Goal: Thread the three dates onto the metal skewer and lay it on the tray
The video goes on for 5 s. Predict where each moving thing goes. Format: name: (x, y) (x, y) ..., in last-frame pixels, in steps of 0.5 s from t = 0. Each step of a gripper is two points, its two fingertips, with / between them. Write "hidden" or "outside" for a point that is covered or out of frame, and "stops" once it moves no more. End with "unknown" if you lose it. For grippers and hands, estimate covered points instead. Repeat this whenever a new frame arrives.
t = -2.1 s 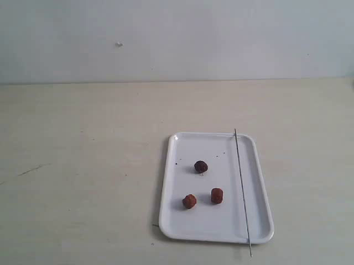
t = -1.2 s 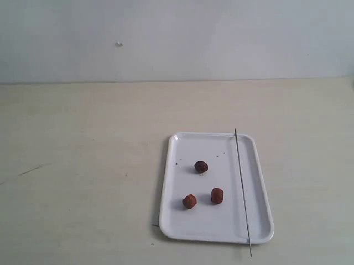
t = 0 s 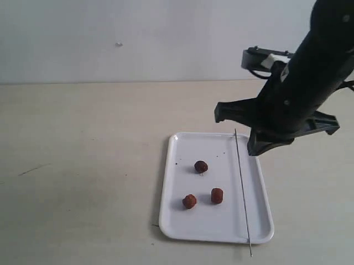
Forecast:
thin metal skewer: (243, 192) (243, 192) (243, 192) (243, 192) (243, 192) (243, 192) (243, 189) (248, 166) (265, 114) (254, 95) (245, 80)
robot's right gripper: (246, 152)/(246, 152) (229, 179)/(246, 180) (233, 194)/(250, 197) (234, 204)/(252, 205) (237, 212)/(255, 212) (236, 216)/(254, 216) (241, 218)/(244, 219) (244, 183)/(245, 183) (273, 141)/(275, 141) (262, 127)/(264, 127) (257, 116)/(259, 116)

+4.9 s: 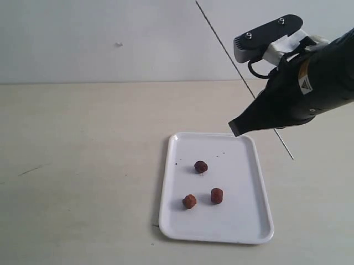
thin metal skewer: (244, 80) (245, 81) (282, 101) (302, 113) (296, 113) (291, 113) (289, 112) (288, 111) (288, 110) (289, 111) (291, 112)
robot's left gripper: outside outside (130, 108)/(131, 108) (174, 136)/(194, 135) (187, 159)/(207, 157) (188, 164)/(212, 162) (190, 160)/(213, 160) (181, 103)/(183, 123) (200, 125)/(176, 146) (207, 146)/(178, 162) (220, 158)/(190, 171)
robot's right gripper: (257, 117)/(258, 116) (259, 117)/(260, 117) (295, 150)/(296, 149) (309, 143)/(310, 142) (301, 148)/(302, 148) (296, 145)/(297, 145) (295, 143)/(296, 143) (294, 143)/(295, 142) (294, 142)/(296, 142) (298, 144)/(299, 143) (298, 144)/(299, 144)

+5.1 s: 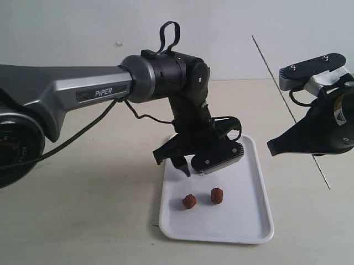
thin metal skewer: (291, 113) (291, 113) (291, 113) (291, 113) (291, 113) (291, 113) (291, 113) (291, 112) (284, 108) (268, 127) (253, 177)
robot's left gripper: (219, 159)/(189, 173) (217, 162)/(194, 172) (213, 165)/(193, 174) (210, 165)/(198, 171) (211, 164)/(199, 171) (211, 163)/(199, 170) (211, 163)/(199, 170) (210, 163)/(200, 170) (199, 147)/(189, 153) (193, 119)/(183, 126) (181, 110)/(171, 116)
robot's right gripper: (298, 144)/(299, 144) (298, 144)/(299, 144) (298, 144)/(299, 144) (298, 144)/(299, 144) (298, 144)/(299, 144) (298, 144)/(299, 144) (298, 144)/(299, 144) (298, 144)/(299, 144) (291, 139)/(292, 139) (278, 155)/(279, 155) (267, 211)/(268, 211)

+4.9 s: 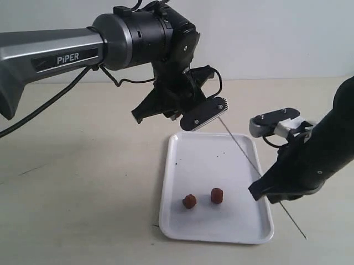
thin metal skewer: (258, 171) (238, 193) (235, 183) (235, 183) (233, 182) (231, 180) (230, 177) (230, 177) (232, 177) stops
dark red date: (175, 114) (173, 113) (173, 113) (174, 112) (175, 112) (173, 112) (172, 112) (171, 112) (166, 110) (168, 112) (171, 115)
robot's left gripper: (183, 110)/(173, 117) (180, 109)/(170, 115) (180, 109)/(170, 115) (180, 110)/(170, 116) (182, 107)/(173, 114) (181, 107)/(171, 114) (178, 107)/(169, 114) (177, 107)/(168, 114) (172, 105)/(163, 112) (174, 103)/(165, 110) (176, 111)/(168, 118)
robot's right gripper: (267, 198)/(268, 198) (253, 220)/(254, 219) (244, 208)/(245, 207) (244, 208)/(245, 208) (243, 209)/(244, 208) (242, 203)/(243, 202) stops

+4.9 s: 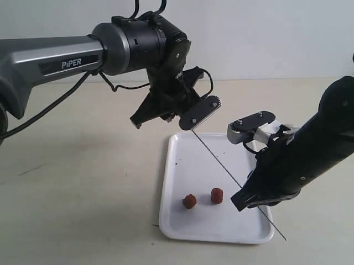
thin metal skewer: (233, 178) (232, 176) (232, 175) (231, 174) (231, 173) (231, 170) (229, 162) (225, 156) (225, 151) (232, 134) (241, 114)
dark red date: (170, 116) (174, 111) (176, 108) (174, 107) (174, 106) (178, 108) (190, 116) (190, 120) (193, 116) (205, 95) (220, 70)
robot's left gripper: (176, 111)/(168, 118) (180, 106)/(171, 113) (182, 103)/(174, 110) (180, 102)/(171, 110) (178, 102)/(169, 109) (183, 102)/(174, 110) (197, 111)/(188, 119) (196, 117)/(187, 125) (204, 110)/(186, 127) (181, 65)/(165, 90) (135, 50)/(137, 77)
robot's right gripper: (244, 202)/(245, 202) (244, 202)/(245, 201) (243, 200)/(244, 200) (243, 199)/(244, 199) (243, 199)/(244, 199) (243, 199)/(244, 199) (242, 192)/(243, 191) (242, 182)/(242, 182) (242, 180)/(242, 180) (241, 174)/(242, 174) (247, 145)/(248, 145)

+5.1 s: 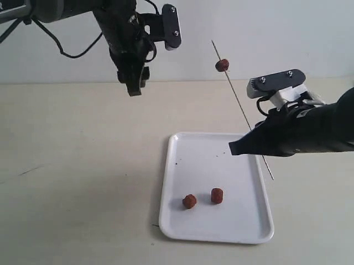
thin metal skewer: (242, 110) (248, 96) (251, 95) (254, 99) (262, 106) (284, 92) (304, 90) (304, 91) (303, 92) (303, 93) (302, 95)
dark red date: (222, 65) (228, 48) (231, 46) (234, 50) (240, 58) (270, 43) (293, 41) (293, 43) (292, 44) (291, 45) (290, 47)
robot's left gripper: (140, 63)/(143, 88) (158, 116)/(168, 138) (176, 140)/(190, 161) (209, 153)/(202, 182) (211, 167)/(204, 195) (216, 178)/(208, 207) (223, 178)/(215, 207) (225, 186)/(218, 214) (223, 191)/(217, 210) (222, 192)/(217, 210) (219, 197)/(216, 207)
robot's right gripper: (249, 139)/(250, 139) (254, 133)/(255, 133) (256, 129)/(257, 129) (257, 132)/(258, 132) (268, 137)/(269, 137) (287, 124)/(288, 124) (303, 122)/(304, 122) (303, 123)/(304, 123) (302, 125)/(303, 125) stops

